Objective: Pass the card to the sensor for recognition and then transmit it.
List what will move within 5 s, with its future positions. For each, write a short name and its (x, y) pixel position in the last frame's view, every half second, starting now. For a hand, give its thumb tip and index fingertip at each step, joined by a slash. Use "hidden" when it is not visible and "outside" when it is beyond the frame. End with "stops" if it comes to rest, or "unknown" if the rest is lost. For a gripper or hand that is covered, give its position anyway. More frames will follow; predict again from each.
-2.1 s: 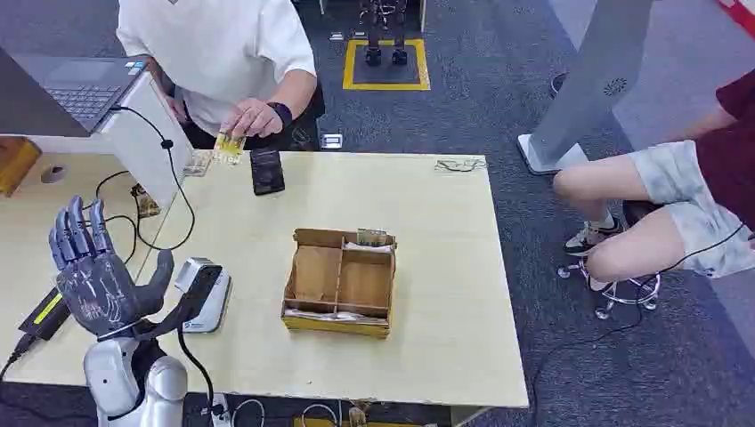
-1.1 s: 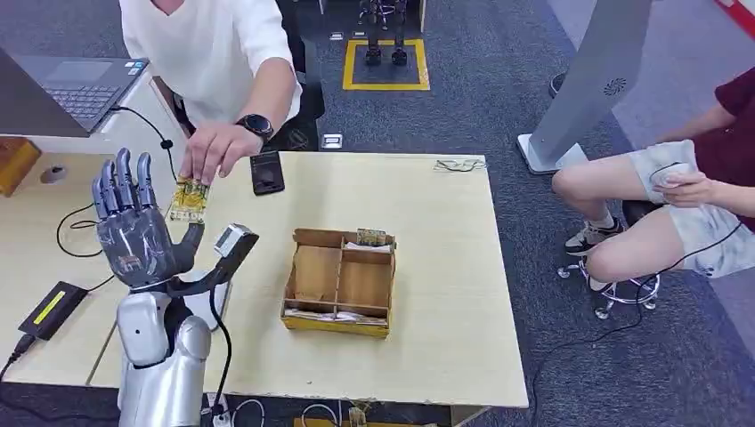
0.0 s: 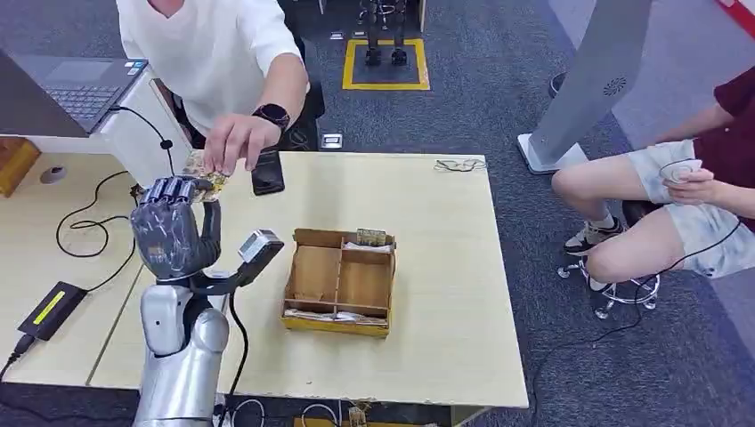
yellow printed card: (206, 173) (212, 185) (206, 191) (166, 220) (148, 246) (143, 275) (165, 286) (183, 283) (198, 287) (204, 288) (212, 260)
grey card reader: (205, 303) (205, 303) (205, 303) (205, 303) (205, 303) (202, 295) (200, 285) stops
white handheld controller: (681, 171) (674, 182) (669, 226) (689, 265) (690, 291) (682, 293) (671, 285) (655, 284) (649, 286) (653, 260) (654, 199)
robot hand: (212, 198)/(209, 184) (212, 192)/(214, 183) (210, 197)/(211, 187) (185, 219)/(183, 211) (151, 247)/(146, 239) (146, 276)/(139, 266) (169, 288)/(163, 274) (189, 288)/(183, 272) (204, 290)/(203, 277) (210, 291)/(210, 277) (214, 264)/(214, 252)
human hand with wristwatch on the left: (212, 159)/(208, 170) (270, 192)/(268, 206) (314, 224)/(323, 241) (304, 225)/(307, 236) (245, 238)/(241, 255) (203, 257)/(207, 278) (213, 247)/(220, 259) (234, 236)/(239, 256) (234, 236)/(240, 254) (237, 222)/(241, 235) (239, 203)/(241, 215)
human hand on the right: (690, 171)/(676, 176) (682, 182)/(668, 188) (674, 218)/(661, 233) (690, 253)/(689, 274) (682, 277)/(694, 300) (676, 280)/(683, 303) (668, 272)/(671, 295) (657, 270)/(655, 293) (652, 273)/(650, 292) (655, 249)/(648, 267) (658, 192)/(646, 205)

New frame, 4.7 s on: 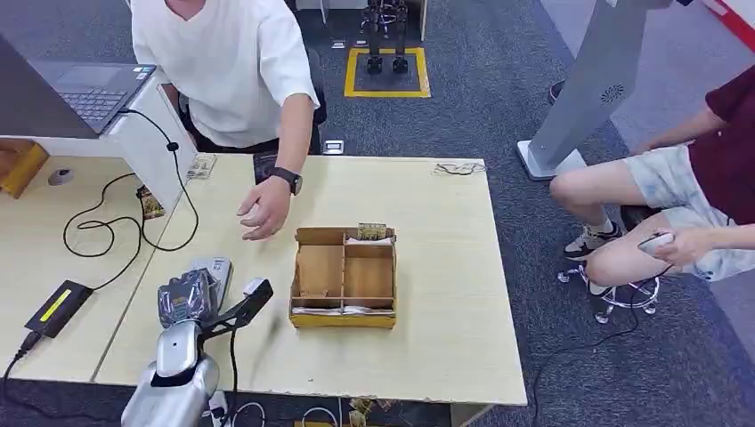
yellow printed card: (204, 288) (217, 241) (231, 189) (251, 154) (256, 157) (234, 159) (221, 161) stops
white handheld controller: (657, 243) (652, 170) (639, 122) (622, 114) (634, 118) (672, 125) (702, 138) (716, 156) (716, 162) (693, 172) (675, 178)
robot hand: (210, 291)/(210, 277) (217, 246)/(217, 235) (228, 194)/(228, 185) (248, 158)/(246, 148) (269, 169)/(263, 145) (287, 189)/(270, 135) (296, 210)/(273, 139) (296, 234)/(276, 169) (319, 279)/(316, 218) (335, 322)/(350, 265) (336, 332)/(360, 282)
human hand with wristwatch on the left: (238, 213)/(242, 223) (239, 197)/(241, 210) (241, 163)/(240, 180) (251, 135)/(250, 152) (253, 147)/(256, 161) (231, 150)/(229, 162) (219, 149)/(214, 159) (241, 161)/(246, 169) (293, 206)/(304, 215) (299, 217)/(308, 222) (288, 222)/(303, 226)
human hand on the right: (658, 232)/(648, 250) (658, 165)/(645, 175) (648, 120)/(633, 126) (631, 112)/(614, 117) (644, 114)/(625, 118) (682, 123)/(664, 126) (711, 138)/(692, 141) (725, 159)/(704, 161) (725, 164)/(702, 166) (699, 170)/(678, 172) (680, 175)/(661, 178)

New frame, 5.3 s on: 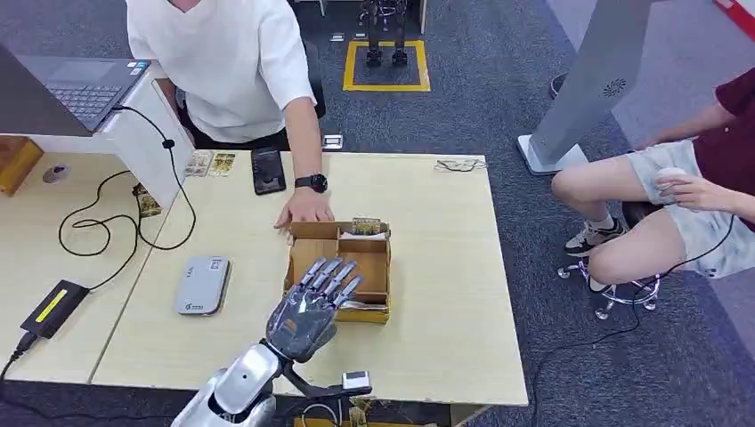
white handheld controller: (671, 179) (665, 188) (660, 193) (660, 193) (659, 195) (662, 189) (676, 156) (685, 134) (690, 142) (711, 155) (718, 171)
robot hand: (334, 327)/(359, 280) (328, 311)/(344, 261) (322, 301)/(321, 246) (325, 301)/(333, 253) (325, 308)/(337, 281) (327, 316)/(335, 305) (321, 299)/(330, 287) (314, 268)/(321, 254) (311, 242)/(318, 221) (319, 257)/(331, 205) (323, 294)/(341, 240)
human hand on the right: (677, 177)/(658, 180) (672, 184)/(655, 190) (668, 188)/(652, 196) (667, 188)/(652, 197) (666, 189)/(652, 199) (669, 183)/(654, 192) (684, 151)/(667, 158) (695, 129)/(676, 133) (699, 137)/(679, 138) (718, 150)/(697, 152) (726, 168)/(704, 170)

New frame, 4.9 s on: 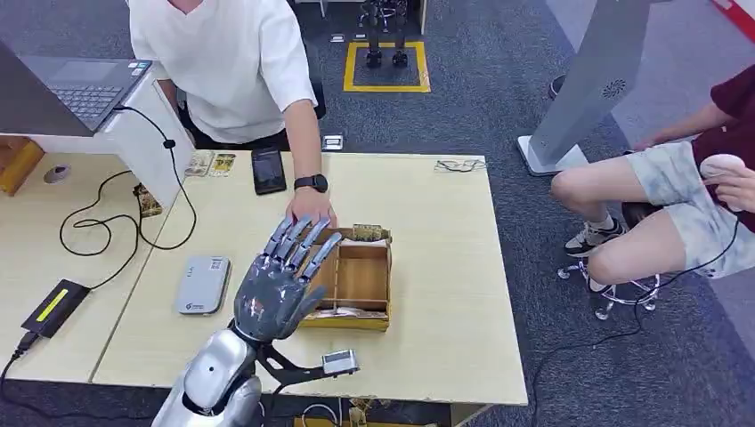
divided cardboard box: (337, 278) (337, 278) (337, 278) (337, 278) (337, 278) (337, 278) (336, 280) (335, 281) (334, 282) (337, 264) (339, 259)
yellow printed card: (309, 313) (309, 313) (309, 313) (309, 313) (309, 313) (309, 313) (307, 315) (305, 317) (303, 318) (310, 297) (315, 294)
white handheld controller: (722, 169) (703, 178) (684, 188) (678, 193) (680, 195) (682, 197) (696, 192) (709, 187) (723, 182) (716, 184) (690, 187)
robot hand: (323, 288)/(340, 235) (324, 316)/(344, 263) (324, 333)/(347, 281) (321, 329)/(340, 276) (314, 316)/(328, 259) (308, 303)/(315, 243) (307, 301)/(311, 242) (306, 299)/(308, 241) (304, 297)/(304, 239) (280, 276)/(258, 221) (288, 292)/(282, 235)
human hand on the right: (730, 166)/(709, 169) (707, 175)/(685, 176) (688, 184)/(666, 188) (683, 189)/(662, 195) (685, 192)/(664, 197) (687, 195)/(667, 199) (702, 191)/(683, 194) (718, 187)/(699, 189) (734, 183)/(715, 184) (726, 185)/(706, 187) (695, 184)/(675, 188)

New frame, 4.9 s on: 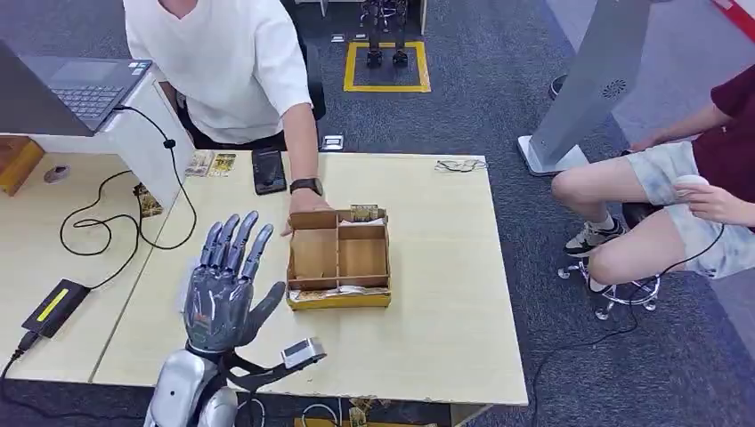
divided cardboard box: (339, 259) (339, 259) (343, 263) (343, 263) (343, 263) (343, 263) (341, 267) (343, 268) (344, 274) stops
yellow printed card: (315, 294) (315, 294) (317, 297) (317, 297) (317, 297) (317, 297) (316, 301) (318, 301) (318, 290) (317, 224) (321, 171)
white handheld controller: (691, 186) (683, 189) (665, 190) (655, 192) (650, 192) (649, 195) (650, 197) (660, 182) (677, 132) (646, 101) (621, 87)
robot hand: (282, 283)/(270, 225) (314, 326)/(332, 274) (314, 330)/(330, 277) (315, 328)/(326, 274) (311, 321)/(320, 261) (311, 310)/(320, 265) (312, 303)/(318, 288) (316, 305)/(323, 290) (319, 293)/(323, 278) (315, 226)/(316, 213) (317, 173)/(318, 159)
human hand with wristwatch on the left: (282, 234)/(301, 230) (290, 228)/(303, 230) (294, 229)/(308, 232) (294, 229)/(308, 232) (294, 229)/(308, 232) (294, 229)/(308, 232) (293, 230)/(308, 234) (294, 226)/(310, 231) (301, 204)/(320, 218) (301, 182)/(319, 205) (307, 156)/(321, 180)
human hand on the right: (697, 184)/(677, 188) (688, 186)/(668, 190) (671, 186)/(652, 192) (663, 188)/(645, 196) (658, 188)/(642, 197) (657, 189)/(645, 202) (658, 191)/(647, 204) (668, 178)/(652, 189) (685, 129)/(664, 138) (655, 96)/(635, 106) (630, 83)/(610, 94)

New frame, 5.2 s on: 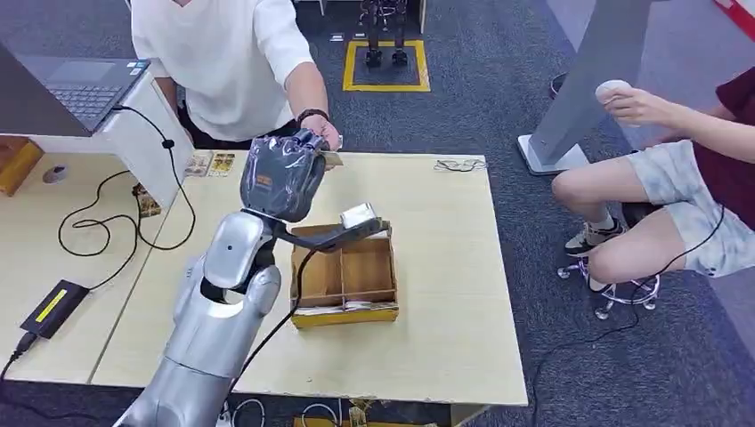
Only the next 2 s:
yellow printed card: (326, 158) (334, 164) hidden (227, 166) (229, 165)
white handheld controller: (613, 92) (612, 96) (640, 102) (698, 115) (736, 127)
robot hand: (321, 160)/(324, 145) (337, 179)/(343, 157) (354, 208)/(352, 141) (351, 220)/(338, 148) (343, 226)/(314, 150)
human hand with wristwatch on the left: (314, 144)/(324, 164) (330, 157)/(333, 172) (268, 154)/(271, 166) (219, 153)/(222, 167) (212, 157)/(216, 176)
human hand on the right: (623, 90)/(603, 100) (621, 93)/(597, 100) (647, 99)/(624, 104) (705, 113)/(683, 115) (744, 125)/(723, 127)

